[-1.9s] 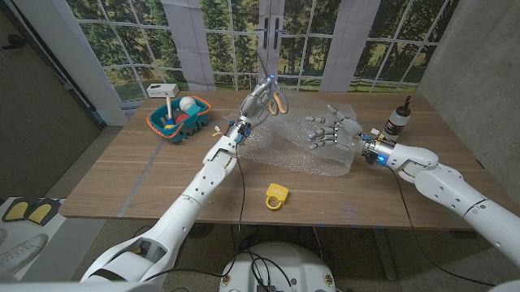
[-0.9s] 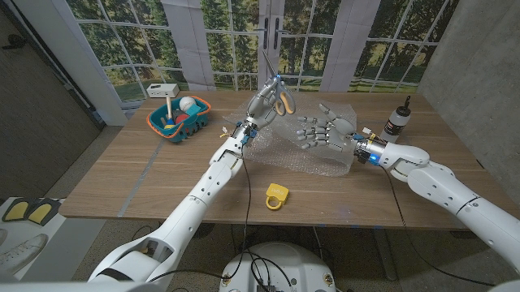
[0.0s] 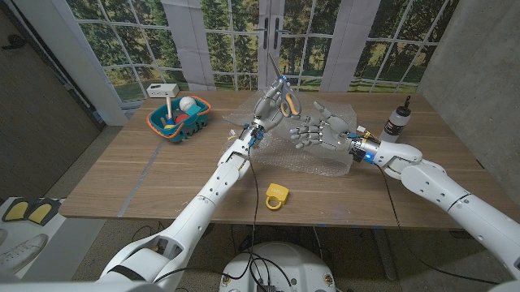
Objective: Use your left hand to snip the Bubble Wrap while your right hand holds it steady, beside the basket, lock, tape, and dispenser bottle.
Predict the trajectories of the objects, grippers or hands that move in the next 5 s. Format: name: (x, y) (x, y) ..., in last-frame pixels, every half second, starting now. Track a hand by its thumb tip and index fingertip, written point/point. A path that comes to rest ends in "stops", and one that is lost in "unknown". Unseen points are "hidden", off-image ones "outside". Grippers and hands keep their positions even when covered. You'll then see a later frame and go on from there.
grey and orange scissors: (287, 94) (288, 95) (288, 96) (289, 97) (289, 97) (290, 98) (292, 99) (293, 100) (295, 101) stops
left hand: (284, 78)/(279, 79) (285, 79)/(281, 79) (286, 80)/(282, 80) (286, 81)/(282, 81) (287, 81)/(283, 81) (288, 82)/(284, 82) (290, 84)/(286, 83) (292, 85)/(288, 84) (294, 86)/(290, 85) stops
right hand: (315, 103)/(292, 118) (315, 102)/(292, 118) (314, 102)/(293, 118) (313, 102)/(293, 118) (311, 103)/(293, 118) (303, 107)/(292, 119) (301, 114)/(291, 122) (301, 115)/(291, 123) (301, 117)/(290, 124) (300, 118)/(287, 126) (299, 118)/(281, 127)

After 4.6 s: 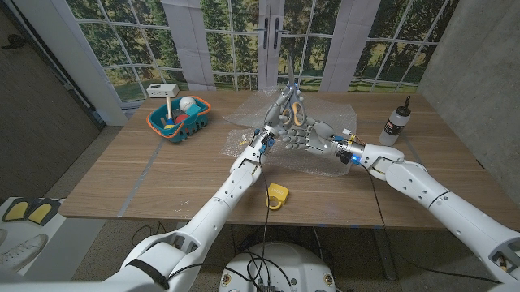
robot's right hand: (286, 117) (286, 118) (288, 119) (291, 119) (297, 116) (298, 118) (295, 123) (291, 130) (290, 132) (290, 132) (294, 135)

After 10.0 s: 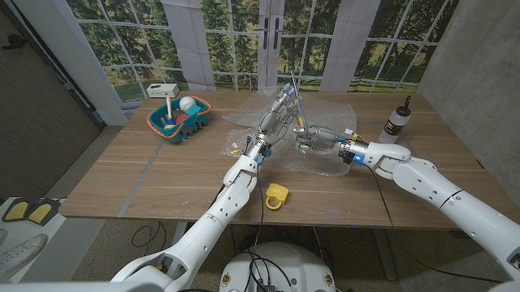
grey and orange scissors: (300, 107) (307, 102) (309, 101) (310, 100) (309, 99) (307, 99) (308, 100) (305, 103) (299, 107) (294, 109) (294, 111)
left hand: (291, 88)/(289, 84) (286, 88)/(282, 83) (276, 85)/(271, 81) (268, 84)/(263, 80) (266, 85)/(261, 81) (265, 86)/(261, 82) (264, 85)/(264, 84) (256, 83)/(273, 86) (262, 82)/(278, 85) (263, 83)/(281, 86) (265, 84)/(283, 87)
right hand: (294, 130)/(297, 138) (298, 124)/(300, 132) (303, 118)/(301, 127) (308, 115)/(301, 124) (309, 115)/(300, 123) (309, 115)/(299, 124) (309, 116)/(299, 125) (307, 119)/(297, 128) (302, 122)/(293, 131) (297, 124)/(290, 134) (294, 127)/(287, 137)

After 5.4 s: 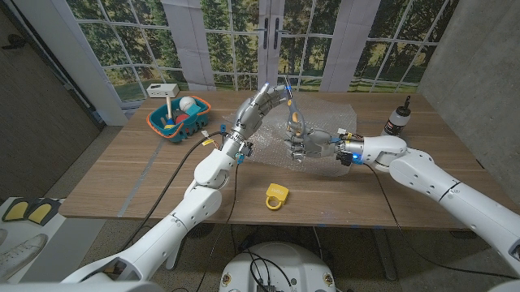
grey and orange scissors: (293, 112) (291, 113) (289, 114) (290, 109) (295, 105) (302, 101) (308, 99) (311, 99) (312, 100) (313, 102) (311, 106)
left hand: (267, 84)/(287, 88) (268, 85)/(285, 88) (269, 85)/(284, 88) (264, 88)/(276, 84) (259, 89)/(270, 84) (256, 89)/(267, 84) (252, 91)/(264, 86) (250, 92)/(262, 87) (249, 92)/(262, 88) stops
right hand: (292, 131)/(285, 141) (289, 133)/(282, 144) (287, 134)/(279, 146) (291, 128)/(281, 140) (297, 123)/(285, 134) (303, 118)/(290, 129) (307, 114)/(287, 118) (308, 112)/(283, 111) (307, 111)/(280, 112) (306, 111)/(277, 113) (305, 114)/(275, 118)

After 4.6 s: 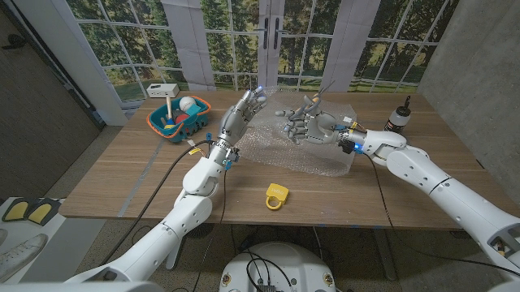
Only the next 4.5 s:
grey and orange scissors: (313, 102) (311, 107) (309, 111) (307, 117) (303, 124) (302, 127) (304, 126) (306, 125) stops
left hand: (249, 92)/(261, 88) (247, 93)/(259, 91) (246, 95)/(257, 93) (253, 106)/(259, 100) (253, 111)/(257, 105) (257, 116)/(259, 107) (258, 121)/(257, 108) (258, 126)/(255, 109) (260, 128)/(258, 109) (262, 127)/(261, 107)
right hand: (305, 110)/(276, 113) (304, 115)/(275, 119) (303, 119)/(273, 125) (301, 125)/(271, 132) (297, 133)/(267, 142) (296, 135)/(266, 144) (298, 134)/(268, 143) (300, 132)/(270, 140) stops

